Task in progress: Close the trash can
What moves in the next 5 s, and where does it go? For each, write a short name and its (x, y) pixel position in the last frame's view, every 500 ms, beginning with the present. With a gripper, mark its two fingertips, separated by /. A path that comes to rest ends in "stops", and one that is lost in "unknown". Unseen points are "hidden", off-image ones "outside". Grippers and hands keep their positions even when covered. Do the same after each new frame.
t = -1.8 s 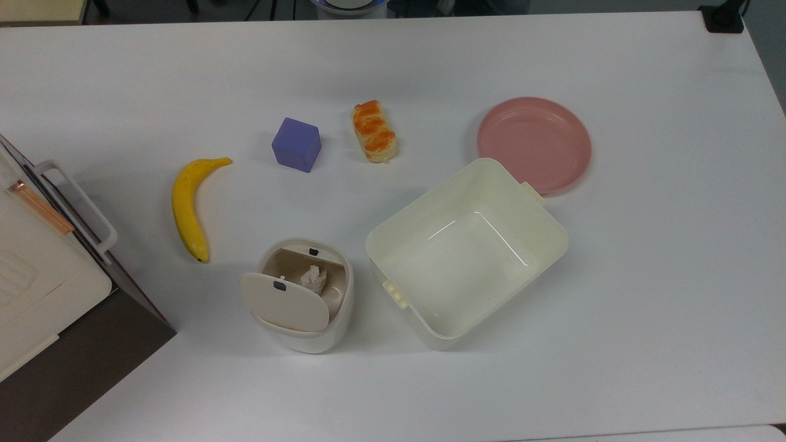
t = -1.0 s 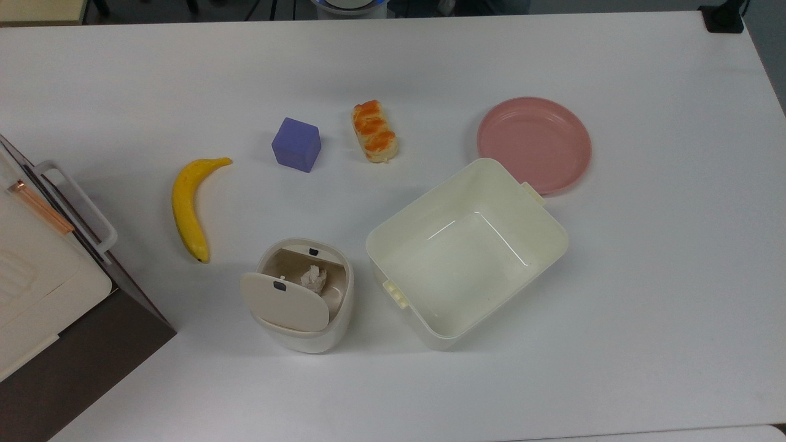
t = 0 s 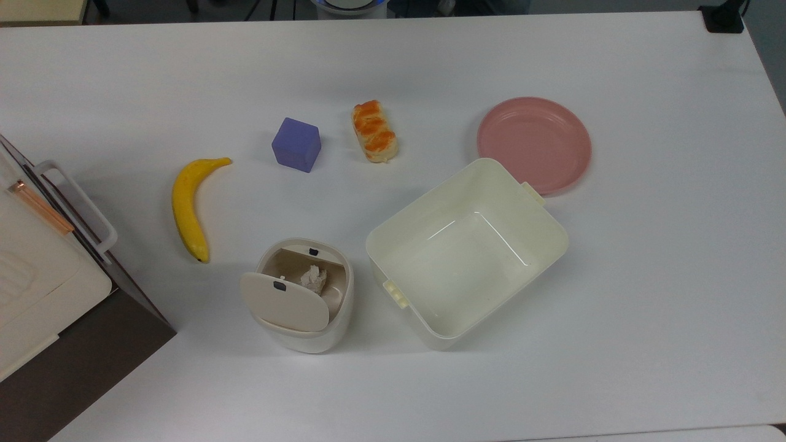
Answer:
gripper: outside outside outside outside/(280, 3) (260, 34)/(267, 34) (261, 114)/(261, 114) (271, 205)/(271, 205) (282, 251)/(283, 251) (279, 280)/(279, 280) (266, 281)/(267, 281) (260, 287)/(261, 287)

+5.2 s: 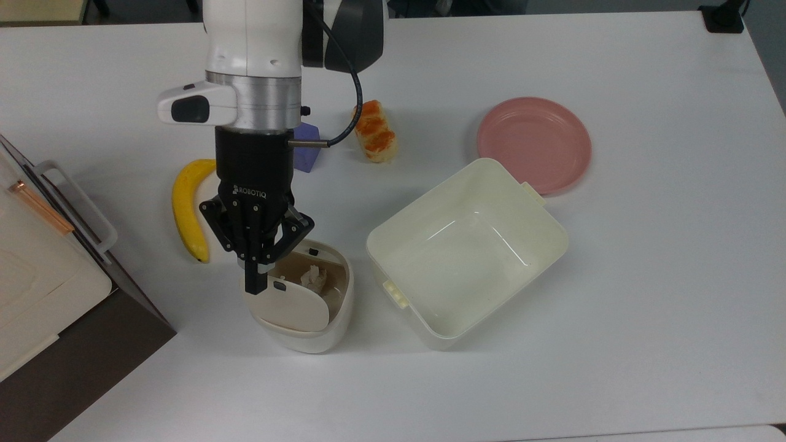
beige trash can lid: (285, 302) (286, 301) (288, 296) (290, 292) (293, 289) (297, 286) stops
gripper: (259, 288)/(259, 288) (266, 291)/(267, 291) (274, 291)/(275, 291) (277, 270)/(278, 270) (277, 263)/(278, 263) (283, 263)/(284, 263) (286, 262)/(286, 262) (288, 261)/(288, 261) (288, 259)/(288, 260) (289, 259)/(289, 260) (264, 250)/(265, 250)

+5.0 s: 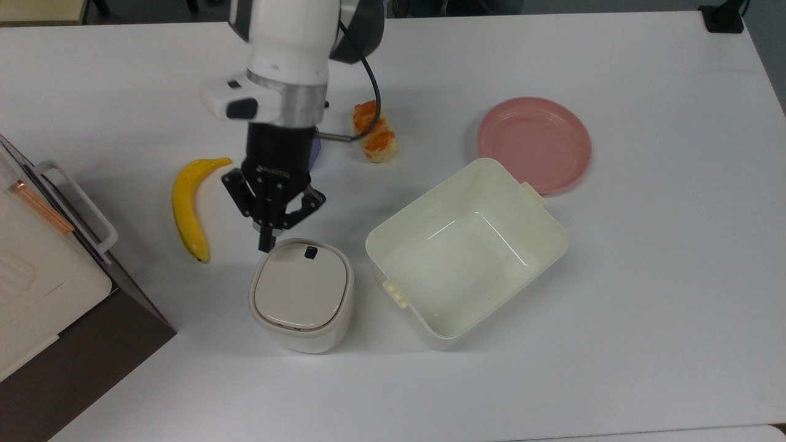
gripper: (266, 251)/(266, 251) (263, 161)/(263, 161) (273, 22)/(274, 22) (283, 11)/(283, 11) (287, 8)/(288, 8) (281, 5)/(282, 5) outside outside outside (243, 0)/(310, 5) (247, 10)/(313, 15)

